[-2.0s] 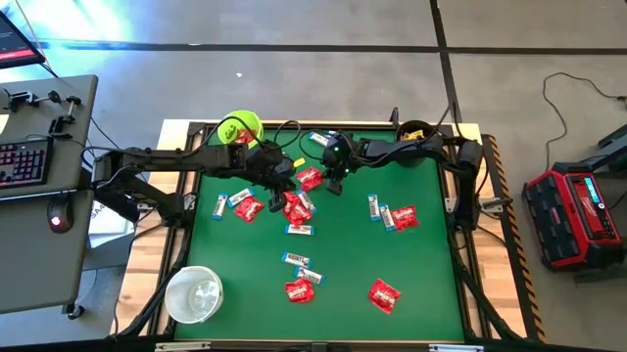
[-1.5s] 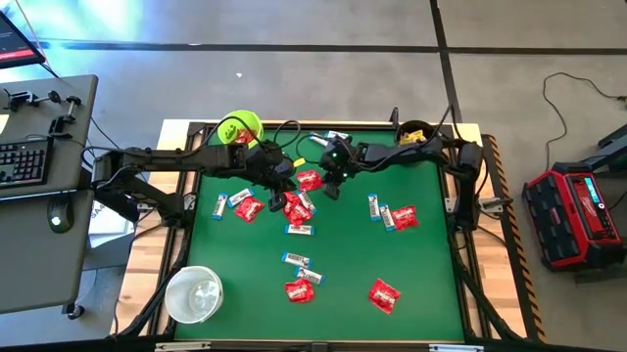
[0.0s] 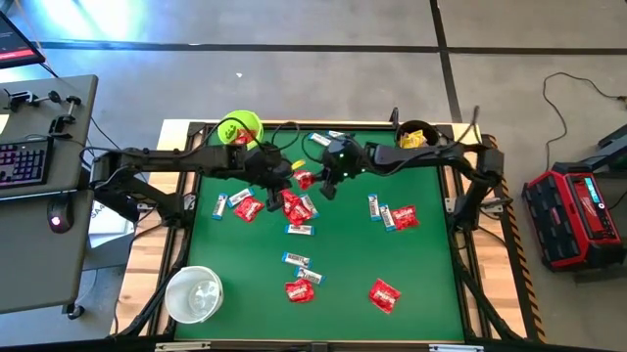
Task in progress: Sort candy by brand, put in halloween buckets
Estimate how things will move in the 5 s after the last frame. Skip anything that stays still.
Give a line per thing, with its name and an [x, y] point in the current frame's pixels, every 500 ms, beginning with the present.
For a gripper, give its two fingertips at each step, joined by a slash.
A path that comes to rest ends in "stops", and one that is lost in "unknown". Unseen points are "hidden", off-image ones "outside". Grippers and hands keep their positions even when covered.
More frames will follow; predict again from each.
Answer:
red candy packet: [304, 179] [303, 179] [303, 180] [302, 180] [300, 172] [298, 176] [294, 179] [285, 169] [262, 145] [246, 133] [245, 135]
robot's left gripper: [291, 184]/[291, 186] [300, 167]/[301, 178] [298, 166]/[298, 178] [297, 168]/[297, 180] [297, 171]/[297, 183] [296, 169]/[296, 182] [297, 175]/[297, 179] [290, 168]/[290, 170] [253, 141]/[254, 143] [234, 133]/[236, 134] [237, 130]/[238, 131]
robot's right gripper: [313, 179]/[313, 179] [314, 178]/[314, 178] [312, 182]/[312, 182] [312, 177]/[312, 177] [311, 173]/[311, 173] [307, 178]/[307, 178] [306, 183]/[306, 183] [308, 173]/[310, 171] [317, 158]/[320, 155] stops

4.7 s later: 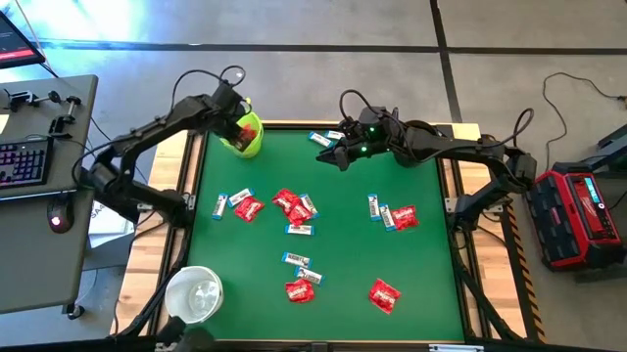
red candy packet: [287, 201] [287, 201] [287, 201] [287, 201] [287, 201] [287, 201] [287, 201] [287, 201] [287, 197] [284, 185] [277, 169]
robot's left gripper: [236, 132]/[237, 133] [235, 130]/[237, 132] [238, 124]/[245, 130] [260, 154]/[261, 154] [279, 184]/[278, 186] [286, 192]/[285, 200] [276, 199]/[276, 205] [277, 197]/[276, 208] [277, 201]/[276, 208] [278, 201]/[278, 201] [270, 176]/[270, 176]
robot's right gripper: [317, 158]/[320, 155] [318, 160]/[322, 155] [318, 161]/[321, 156] [319, 160]/[319, 159] [318, 164]/[318, 164] [324, 168]/[324, 168] [324, 177]/[324, 177] [325, 173]/[325, 173] stops

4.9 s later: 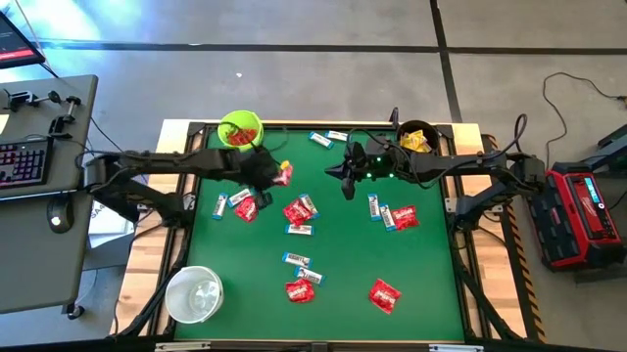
red candy packet: [282, 175] [255, 143] [239, 126] [242, 133] hidden hidden hidden hidden hidden hidden hidden
red candy packet: [384, 295] [384, 295] [384, 295] [384, 295] [384, 295] [384, 295] [384, 295] [384, 296] [381, 297] [366, 272] [338, 210]
robot's left gripper: [274, 184]/[274, 184] [240, 136]/[240, 136] [233, 139]/[233, 139] [236, 135]/[240, 138] [253, 118]/[258, 124] [271, 130]/[274, 137] [274, 134]/[276, 142] [274, 134]/[276, 142] [273, 135]/[275, 142] [273, 135]/[275, 142] [277, 142]/[278, 148]
robot's right gripper: [325, 172]/[325, 172] [325, 172]/[325, 172] [325, 172]/[325, 172] [325, 182]/[326, 179] [351, 215]/[355, 208] [370, 241]/[375, 235] [369, 293]/[373, 284] [374, 295]/[379, 287] [376, 294]/[377, 293] [362, 275]/[362, 275] [341, 203]/[341, 203]

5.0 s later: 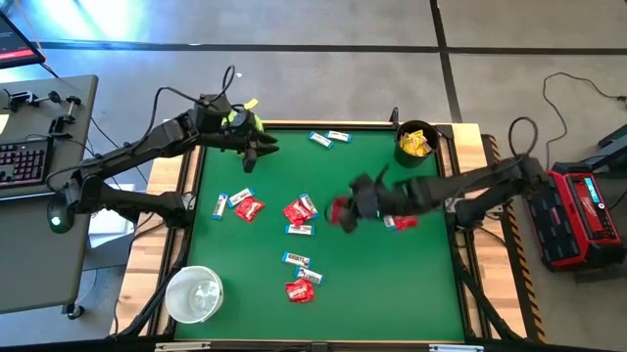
red candy packet: [338, 210] [327, 173] [316, 136] [315, 137] [315, 140] [315, 139] [285, 134] [255, 129] [243, 129] [244, 132] [245, 135]
robot's left gripper: [277, 142]/[278, 148] [289, 141]/[289, 142] [295, 145]/[299, 154] [305, 141]/[310, 150] [310, 150]/[310, 152] [309, 149]/[309, 149] [273, 131]/[273, 131] [236, 129]/[236, 129] [249, 134]/[249, 134] [243, 127]/[249, 129] [258, 147]/[262, 153]
robot's right gripper: [341, 203]/[341, 203] [324, 142]/[324, 142] [323, 130]/[323, 130] [321, 132]/[321, 132] [319, 133]/[319, 133] [318, 134]/[320, 132] [317, 138]/[323, 132] [318, 137]/[324, 132] [318, 137]/[324, 132] [316, 145]/[320, 140] [321, 158]/[322, 156]

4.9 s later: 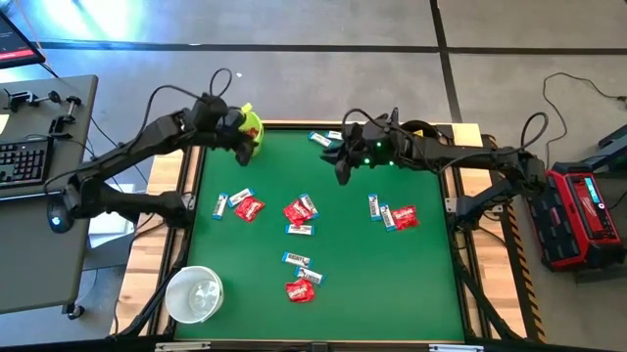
red candy packet: [297, 212] [297, 212] [297, 212] [297, 212] [298, 212] [298, 213] [299, 211] [290, 198] [265, 149] [247, 133] [246, 133]
robot's left gripper: [254, 139]/[258, 144] [270, 191]/[270, 199] [284, 209]/[284, 218] [285, 210]/[283, 218] [288, 210]/[286, 218] [291, 213]/[288, 220] [291, 215]/[291, 215] [293, 196]/[293, 196] [263, 147]/[263, 147] [237, 131]/[237, 131] [245, 136]/[245, 136]
robot's right gripper: [321, 157]/[323, 154] [323, 171]/[327, 166] [322, 181]/[327, 174] [328, 183]/[332, 175] [329, 177]/[333, 169] [330, 174]/[334, 165] [330, 174]/[334, 165] [330, 171]/[335, 162] stops

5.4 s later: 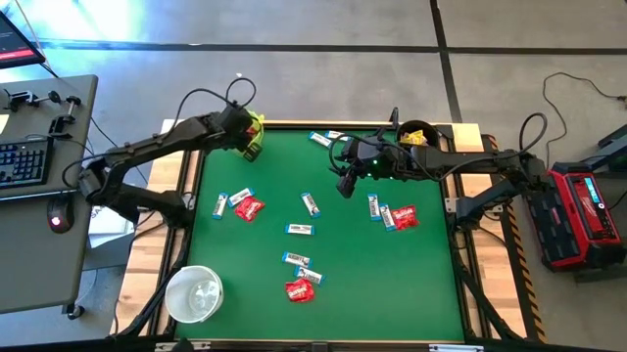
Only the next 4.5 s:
robot's left gripper: [244, 134]/[247, 137] [251, 140]/[255, 146] [261, 176]/[261, 178] [256, 213]/[256, 213] [257, 211]/[258, 217] [244, 207]/[246, 213] [239, 206]/[247, 215] [237, 206]/[246, 215] stops
robot's right gripper: [329, 167]/[334, 159] [332, 172]/[336, 164] [333, 186]/[333, 185] stops

